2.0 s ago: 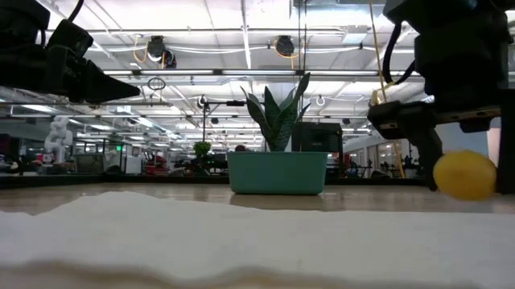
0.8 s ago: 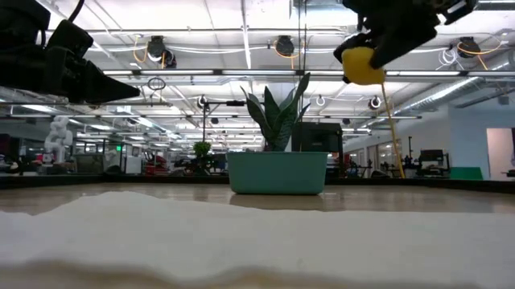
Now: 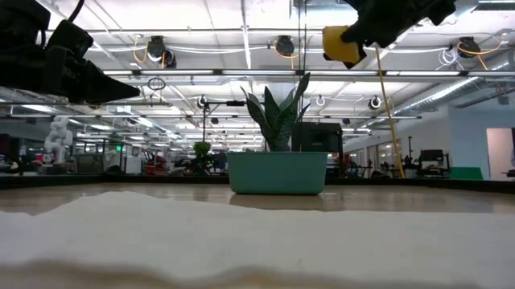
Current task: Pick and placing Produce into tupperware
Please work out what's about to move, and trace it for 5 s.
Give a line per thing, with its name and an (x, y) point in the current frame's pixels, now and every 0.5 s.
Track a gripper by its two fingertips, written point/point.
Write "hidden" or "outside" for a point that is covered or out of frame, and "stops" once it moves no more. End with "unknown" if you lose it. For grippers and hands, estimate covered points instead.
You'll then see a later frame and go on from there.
yellow lemon: (341, 44) (320, 54) (299, 75) (291, 99) (286, 124) (294, 127) (303, 90) (290, 110) (290, 148) (291, 154) (287, 152)
robot's right gripper: (344, 42)/(330, 56) (320, 50)/(310, 63) (299, 69)/(292, 81) (292, 99)/(285, 110) (289, 122)/(282, 134) (304, 136)/(293, 141) (311, 88)/(298, 94) (298, 112)/(282, 113) (304, 155)/(285, 152) (306, 162)/(286, 158) (305, 148)/(286, 146)

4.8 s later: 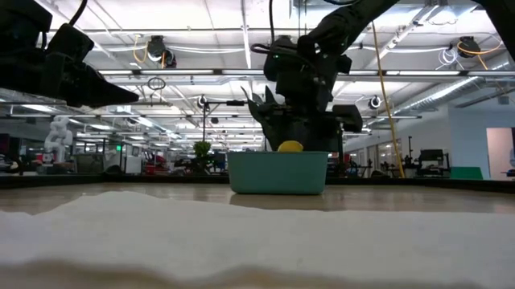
yellow lemon: (291, 153) (281, 150) (276, 156) hidden hidden hidden hidden hidden hidden hidden hidden
green tupperware container: (277, 173) (277, 173) (278, 173) (291, 173) stops
robot's right gripper: (306, 161)/(286, 158) (297, 148)/(277, 148) (296, 164)/(276, 164) (297, 175)/(277, 175) (299, 179)/(279, 179) (307, 180)/(283, 181) (305, 173)/(281, 172) (288, 133)/(267, 130) (280, 114)/(278, 114) (281, 86)/(281, 86) (294, 96)/(294, 96)

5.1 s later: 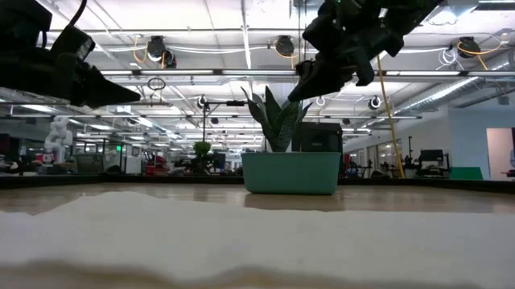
robot's left gripper: (141, 98)/(140, 98) (140, 96)/(140, 96) (141, 98)/(141, 98) (144, 109)/(144, 109) (166, 131)/(166, 131) (210, 142)/(210, 142) (232, 152)/(232, 152) (236, 159)/(236, 159) (236, 160)/(236, 160) (249, 180)/(249, 180) (251, 183)/(251, 183)
robot's right gripper: (294, 98)/(294, 98) (293, 96)/(293, 96) (303, 73)/(303, 73) (324, 88)/(324, 88) (331, 102)/(331, 102) (344, 120)/(344, 120) (355, 129)/(355, 129) (354, 145)/(354, 145) (349, 158)/(349, 158) (340, 158)/(340, 158) (338, 160)/(338, 160)

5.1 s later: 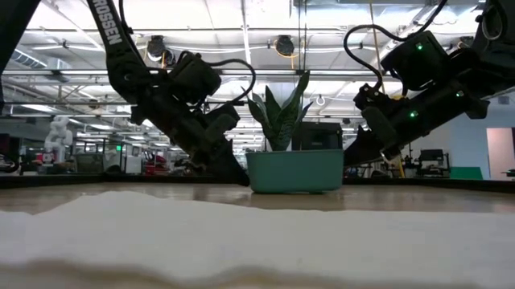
robot's left gripper: (252, 183)/(252, 183) (252, 183)/(252, 183) (252, 183)/(252, 183) (252, 183)/(253, 183) (252, 183)/(252, 183) (251, 184)/(251, 184) (249, 186)/(251, 185) (242, 188)/(244, 187) (202, 158)/(203, 159) (173, 108)/(173, 108) (153, 64)/(153, 64)
robot's right gripper: (338, 159)/(338, 159) (339, 161)/(339, 161) (340, 163)/(340, 163) (340, 163)/(340, 163) (341, 164)/(341, 164) (342, 165)/(342, 165) (342, 165)/(342, 165) (351, 174)/(351, 174) (356, 158)/(356, 158) (373, 125)/(373, 125) (384, 88)/(384, 88)

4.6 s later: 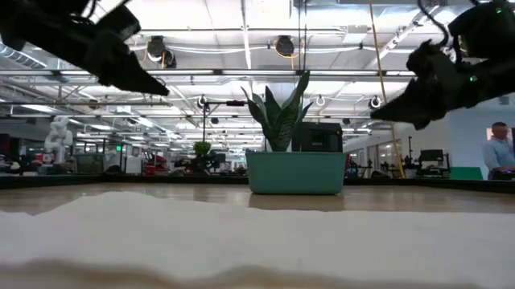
robot's left gripper: (170, 95)/(170, 95) (148, 56)/(148, 56) (135, 53)/(135, 53) (129, 52)/(129, 52) (127, 63)/(127, 63) (120, 56)/(120, 56) (125, 68)/(124, 68) stops
robot's right gripper: (373, 114)/(373, 114) (386, 79)/(386, 79) (398, 57)/(398, 57) (401, 59)/(401, 59) (401, 62)/(401, 62) (401, 61)/(401, 61) (399, 69)/(399, 69) (399, 70)/(399, 70) (399, 61)/(399, 61) stops

